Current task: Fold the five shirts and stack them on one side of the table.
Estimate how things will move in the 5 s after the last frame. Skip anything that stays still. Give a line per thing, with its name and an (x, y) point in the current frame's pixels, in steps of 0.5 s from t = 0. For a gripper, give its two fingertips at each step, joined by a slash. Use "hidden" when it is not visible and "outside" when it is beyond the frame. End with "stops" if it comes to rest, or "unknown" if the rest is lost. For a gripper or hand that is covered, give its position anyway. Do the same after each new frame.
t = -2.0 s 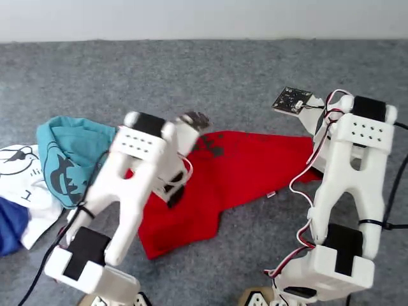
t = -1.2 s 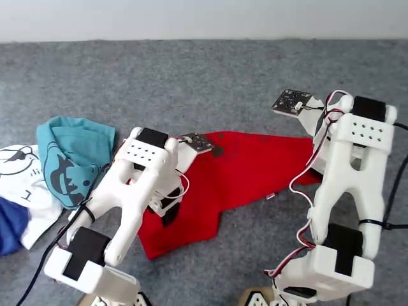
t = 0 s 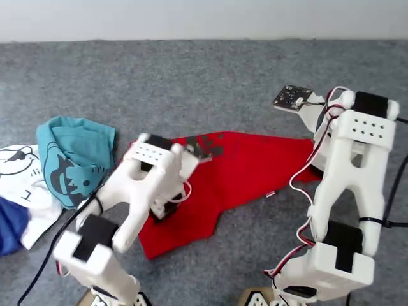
red T-shirt: (211, 180) (212, 179) (214, 174) (226, 187) stops
left gripper: (152, 220)/(157, 223) (129, 171)/(135, 174) (104, 142)/(110, 145) (87, 161)/(118, 168) (107, 193)/(133, 197) (124, 210)/(148, 217) (139, 229)/(161, 240) (147, 241)/(167, 252) (149, 233)/(168, 243) stops
right gripper: (318, 175)/(323, 177) (326, 161)/(332, 164) (334, 161)/(340, 163) (317, 201)/(329, 203) (316, 202)/(339, 206) (319, 200)/(342, 205) (325, 206)/(347, 213) (328, 209)/(349, 217) stops

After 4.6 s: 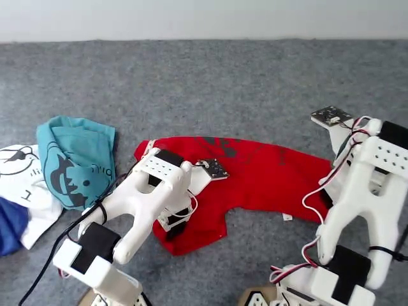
left gripper: (149, 230)/(168, 240) (147, 231)/(166, 241) (145, 231)/(164, 242) (146, 236)/(165, 246) (149, 236)/(166, 244) (153, 228)/(161, 233) (155, 222)/(161, 225) (155, 212)/(161, 215) (129, 169)/(135, 170) (124, 166)/(130, 167) (124, 166)/(130, 167)
right gripper: (328, 209)/(349, 217) (328, 209)/(349, 217) (328, 209)/(349, 217) (328, 209)/(349, 217) (328, 209)/(349, 217) (328, 209)/(349, 217) (328, 209)/(349, 217) (328, 209)/(349, 217) (298, 214)/(322, 213) (283, 237)/(306, 231) (279, 242)/(298, 235)

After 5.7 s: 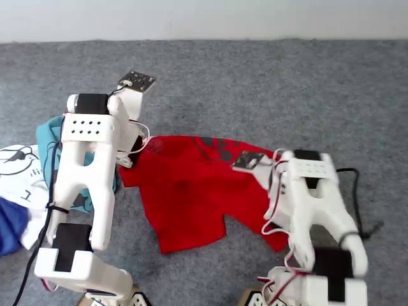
red T-shirt: (226, 189) (218, 181) (224, 186) (225, 189) (226, 190) (225, 190) (221, 186) (218, 155) (219, 123) (227, 113) (239, 112)
left gripper: (124, 165)/(130, 166) (120, 136)/(126, 138) (136, 167)/(142, 169) (133, 166)/(139, 168) (132, 166)/(138, 168) (132, 166)/(138, 168) (127, 150)/(134, 152) (105, 77)/(113, 79) (60, 16)/(74, 22) (64, 1)/(80, 9) (108, 1)/(121, 6)
right gripper: (291, 240)/(296, 238) (313, 203)/(319, 204) (293, 225)/(307, 224) (282, 241)/(301, 236) (279, 250)/(294, 245) (284, 247)/(290, 245) (299, 222)/(305, 222) (341, 171)/(348, 174) (384, 139)/(392, 143) (391, 115)/(399, 119) (377, 89)/(385, 90)

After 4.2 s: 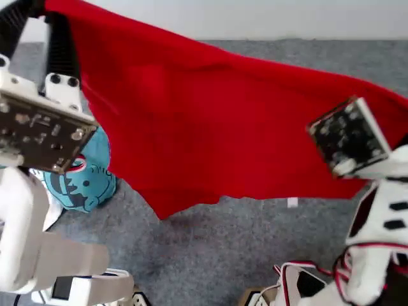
red T-shirt: (219, 113) (232, 112) (244, 111) (253, 115) (248, 137) (249, 150) (251, 155) (252, 158) stops
left gripper: (38, 1)/(55, 10) (82, 1)/(96, 7) (126, 1)/(138, 5) (158, 13)/(170, 16) (147, 74)/(168, 81) (146, 130)/(169, 139) (148, 159)/(169, 169) (147, 173)/(167, 183) (146, 193)/(164, 203) (150, 160)/(173, 169) (159, 143)/(181, 152)
right gripper: (400, 131)/(407, 136) (386, 105)/(393, 107) (372, 78)/(380, 78) (359, 67)/(367, 65) (347, 118)/(362, 115) (335, 161)/(355, 160) (338, 177)/(358, 177) (350, 176)/(369, 179) (349, 178)/(369, 182) (346, 165)/(366, 168) (325, 148)/(347, 145)

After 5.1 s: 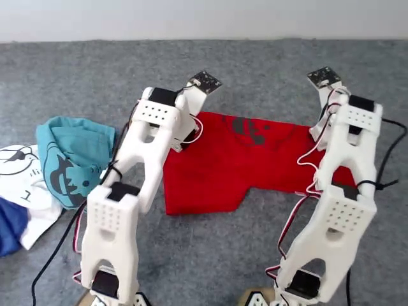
left gripper: (161, 141)/(182, 150) (156, 135)/(176, 142) (151, 128)/(171, 134) (145, 126)/(164, 132) (138, 127)/(157, 132) (136, 128)/(154, 132) (134, 122)/(152, 127) (134, 122)/(152, 127) (151, 148)/(170, 155) (158, 175)/(176, 183) (166, 201)/(182, 211)
right gripper: (321, 145)/(342, 140) (318, 152)/(339, 149) (315, 160)/(335, 159) (319, 168)/(338, 170) (327, 177)/(346, 181) (330, 187)/(349, 193) (342, 180)/(360, 185) (352, 163)/(371, 168) (321, 157)/(341, 156) (344, 166)/(363, 170) (366, 175)/(385, 184)

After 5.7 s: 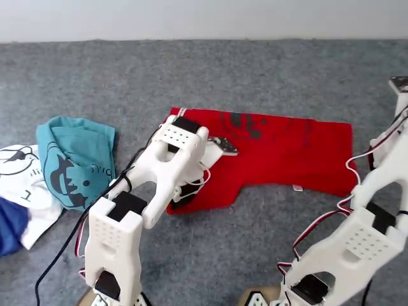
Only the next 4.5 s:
left gripper: (168, 205)/(173, 208) (159, 206)/(166, 210) (155, 173)/(175, 181) (131, 157)/(154, 162) (110, 152)/(133, 154) (94, 160)/(118, 160) (79, 168)/(103, 166) (81, 179)/(106, 176) stops
right gripper: (372, 171)/(391, 180) (372, 171)/(391, 180) (331, 143)/(352, 141) (328, 131)/(348, 125) (337, 138)/(357, 135) (349, 145)/(368, 145) (360, 152)/(380, 155) (351, 172)/(370, 177) (336, 182)/(355, 188) (330, 181)/(349, 187)

